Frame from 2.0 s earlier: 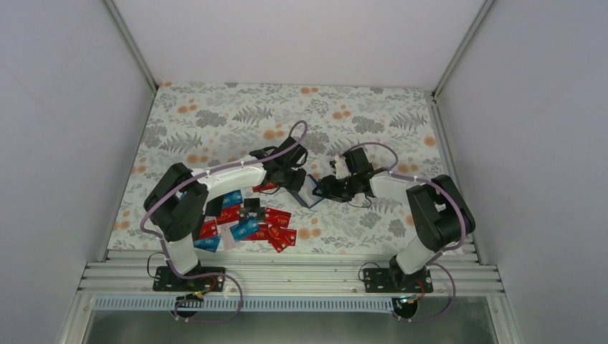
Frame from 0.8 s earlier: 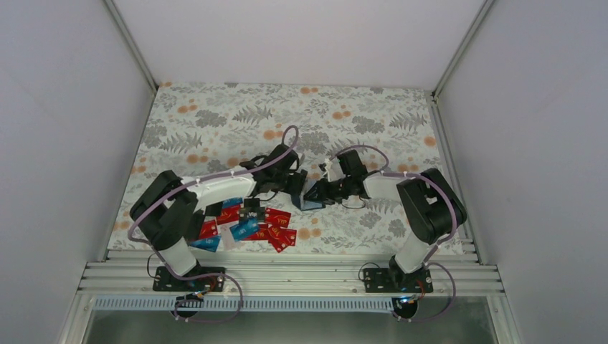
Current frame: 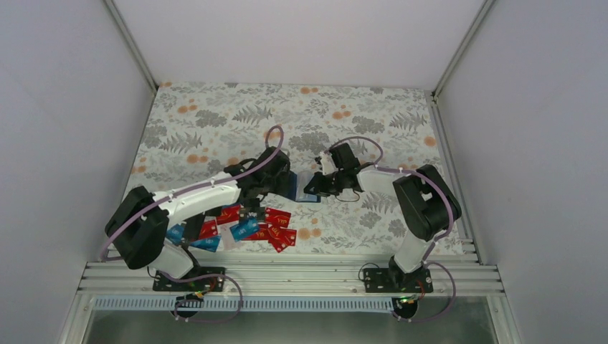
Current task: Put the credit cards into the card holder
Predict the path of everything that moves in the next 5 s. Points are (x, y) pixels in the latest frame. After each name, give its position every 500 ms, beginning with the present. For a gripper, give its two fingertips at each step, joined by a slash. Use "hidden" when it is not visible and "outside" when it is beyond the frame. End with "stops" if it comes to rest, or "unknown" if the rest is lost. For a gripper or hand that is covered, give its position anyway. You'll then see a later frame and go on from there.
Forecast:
robot's left gripper: (283, 180)/(283, 180) (278, 187)/(278, 187) (283, 186)/(283, 186) (283, 186)/(283, 186) (284, 187)/(284, 187) (284, 189)/(284, 189) (287, 183)/(287, 183) (289, 186)/(289, 186) (287, 192)/(287, 192) (290, 191)/(290, 191) (291, 190)/(291, 190)
robot's right gripper: (305, 191)/(306, 191) (301, 190)/(303, 190) (292, 190)/(296, 191) (285, 180)/(292, 181) (293, 176)/(300, 177) (288, 179)/(296, 180) (285, 177)/(293, 179) (287, 175)/(295, 176) (289, 175)/(298, 177) (306, 174)/(318, 175) (321, 181)/(333, 181)

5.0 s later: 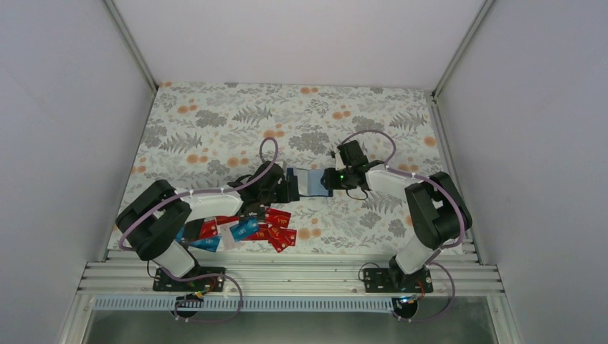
black credit card: (291, 188) (294, 186) (296, 180) (295, 172) (298, 172) (300, 173) (301, 175) (300, 176) (301, 176) (304, 176) (307, 175)
robot's left gripper: (291, 190)/(291, 190) (295, 187)/(295, 187) (298, 181)/(298, 181) (297, 172)/(297, 172) (299, 174)/(299, 174) (301, 175)/(301, 175) (302, 177)/(302, 177) (300, 178)/(300, 178) (301, 178)/(301, 178) (303, 177)/(303, 177) (306, 177)/(306, 177)

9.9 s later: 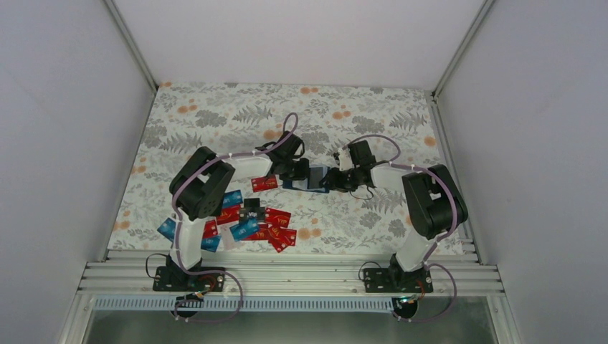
blue card holder: (307, 179) (307, 179) (308, 179) (308, 179) (305, 178) (301, 176) (297, 174) stops
robot's left gripper: (309, 176)/(309, 176) (309, 176)/(309, 176) (310, 176)/(310, 176) (310, 176)/(310, 176) (306, 177)/(308, 177) (294, 165)/(301, 165) (254, 177)/(271, 175) (240, 196)/(264, 194) (243, 222)/(264, 222) (257, 230)/(276, 231) (269, 248)/(284, 244)
robot's right gripper: (320, 184)/(326, 185) (321, 184)/(327, 186) (320, 183)/(326, 184) (318, 182)/(324, 184) (315, 178)/(321, 180) (307, 173)/(312, 174) (282, 168)/(289, 168) (285, 170)/(295, 170) (295, 203)/(304, 200) (288, 225)/(297, 221) (281, 230)/(287, 227)

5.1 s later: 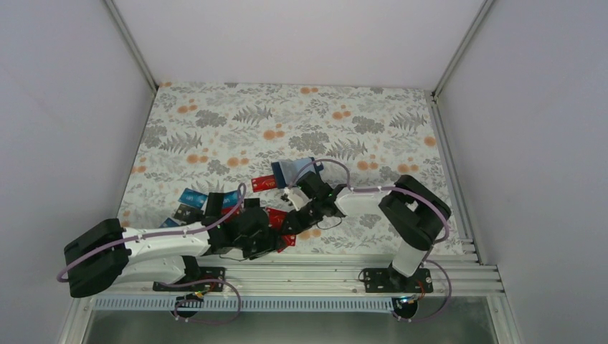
red credit card: (276, 239) (274, 239) (273, 239) (272, 239) (271, 239) (270, 238) (268, 237) (267, 236) hidden (288, 171) (290, 169)
robot's left gripper: (270, 251)/(285, 245) (263, 260)/(279, 252) (267, 256)/(279, 249) (270, 253)/(277, 249) (271, 246)/(277, 242) (270, 245)/(273, 243) (266, 241)/(269, 239) (264, 240)/(267, 238) (267, 232)/(267, 232) (289, 187)/(289, 187) (297, 159)/(297, 159)
robot's right gripper: (280, 233)/(285, 231) (274, 235)/(279, 233) (273, 237)/(278, 235) (273, 238)/(277, 235) (272, 238)/(277, 236) (272, 238)/(276, 236) (271, 239)/(275, 237) (270, 240)/(274, 238) (271, 239)/(276, 236) (297, 172)/(305, 171) (309, 161)/(315, 163)

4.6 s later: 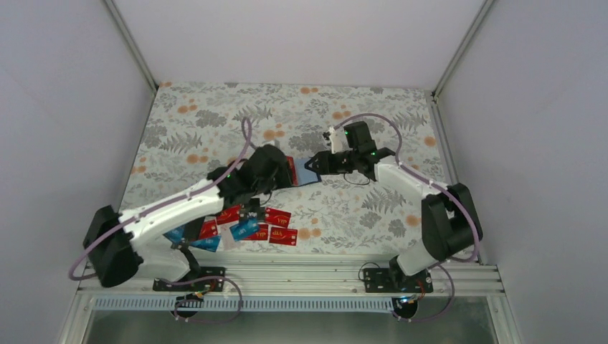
red credit card: (288, 171) (291, 168) (294, 165) (293, 171) (292, 173) (293, 172) (295, 171) (295, 171) (296, 171) (299, 173) (301, 176)
robot's left gripper: (291, 172)/(291, 172) (296, 158)/(296, 158) (299, 166)/(299, 166) (297, 173)/(297, 173) (296, 174)/(296, 174) (296, 173)/(296, 173) (298, 173)/(298, 173) (301, 174)/(301, 174) (302, 174)/(302, 174) (304, 175)/(304, 175) (302, 180)/(305, 178)

